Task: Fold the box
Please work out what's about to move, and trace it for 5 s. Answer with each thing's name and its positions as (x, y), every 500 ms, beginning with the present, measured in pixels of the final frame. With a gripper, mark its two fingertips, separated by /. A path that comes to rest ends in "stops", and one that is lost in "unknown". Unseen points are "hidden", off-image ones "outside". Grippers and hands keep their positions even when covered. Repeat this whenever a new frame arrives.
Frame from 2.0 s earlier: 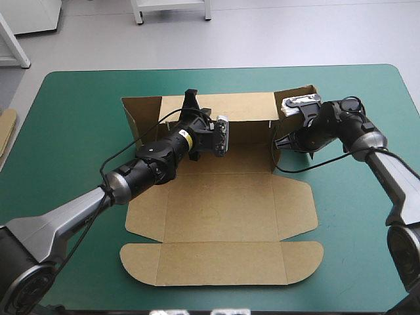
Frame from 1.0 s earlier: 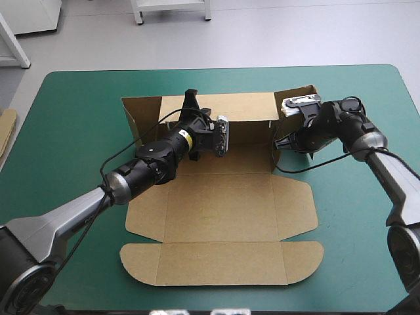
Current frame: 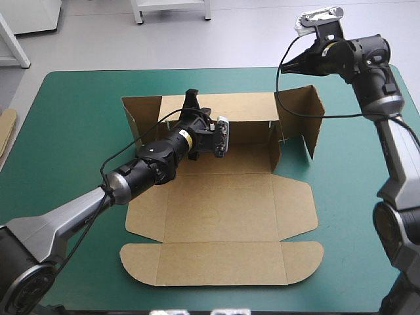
right gripper: (297, 71)/(301, 68) (289, 77)/(293, 74) (293, 94)/(297, 92) (289, 103)/(292, 100) (284, 114)/(286, 111) (279, 142)/(280, 137) (270, 149)/(270, 145) (264, 149)/(263, 145) (259, 143)/(259, 139) (254, 136)/(254, 132) (255, 136)/(260, 125)

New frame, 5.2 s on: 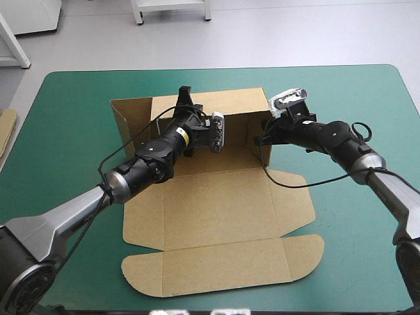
brown cardboard box: (214, 188) (225, 204) (226, 204) (226, 205) (247, 204) (265, 211) (262, 209) (253, 198) (253, 196) (253, 196) (254, 187)
left gripper: (203, 105)/(201, 136) (221, 100)/(229, 140) (144, 93)/(153, 123) (65, 86)/(75, 104) (54, 111)/(61, 125) (59, 120)/(65, 134) (60, 121)/(65, 136) (61, 123)/(66, 137) (62, 123)/(67, 137) (62, 123)/(67, 137) (69, 124)/(73, 137)
right gripper: (256, 136)/(263, 123) (254, 136)/(260, 123) (255, 136)/(260, 124) (255, 136)/(261, 125) (274, 129)/(280, 123) (292, 130)/(298, 127) (289, 125)/(299, 122) (276, 111)/(293, 108) (282, 117)/(298, 110) (273, 126)/(289, 121) (279, 123)/(287, 119)

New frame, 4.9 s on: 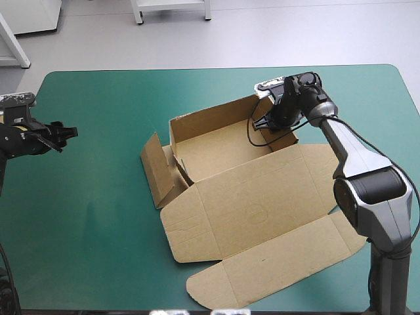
brown cardboard box: (253, 196) (257, 154) (256, 139) (264, 140) (273, 142) (270, 142) (263, 148) (257, 155) (243, 162) (237, 171) (237, 178)
left gripper: (62, 123)/(67, 138) (91, 127)/(93, 134) (132, 117)/(133, 121) (173, 102)/(173, 106) (186, 91)/(186, 95) (196, 83)/(197, 88) (198, 93)/(199, 99) (199, 105)/(197, 110) (187, 110)/(180, 112) (182, 117)/(174, 118) (184, 125)/(175, 125)
right gripper: (272, 132)/(282, 128) (301, 90)/(306, 86) (314, 72)/(317, 67) (317, 72)/(321, 66) (319, 76)/(322, 71) (316, 79)/(319, 75) (306, 85)/(310, 81) (297, 93)/(301, 90) (286, 105)/(291, 102) (280, 117)/(286, 115) (277, 123)/(284, 121)

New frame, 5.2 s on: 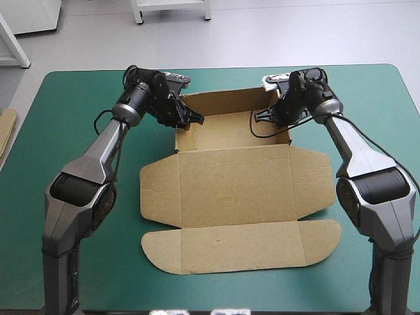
brown cardboard box: (238, 181) (236, 180) (236, 180) (236, 180) (236, 180) (257, 179) (311, 176) (367, 171) (372, 172) (376, 173) (376, 173)
left gripper: (185, 128)/(176, 128) (190, 116)/(172, 113) (98, 161)/(112, 168) (44, 204)/(77, 216) (53, 225)/(84, 236) (56, 225)/(86, 236) (55, 223)/(86, 235) (54, 222)/(85, 234) (50, 220)/(81, 231) (47, 217)/(78, 228) (51, 214)/(83, 225)
right gripper: (276, 125)/(283, 123) (269, 117)/(291, 114) (281, 105)/(303, 101) (283, 103)/(305, 99) (273, 118)/(290, 114) (290, 123)/(298, 121) (346, 123)/(351, 122) (419, 127)/(419, 125) outside outside outside

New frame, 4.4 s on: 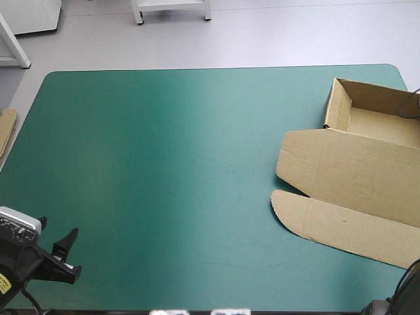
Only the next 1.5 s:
left gripper: (46, 217)/(77, 229) (51, 215)/(82, 226) (55, 212)/(86, 222) (59, 210)/(90, 220)

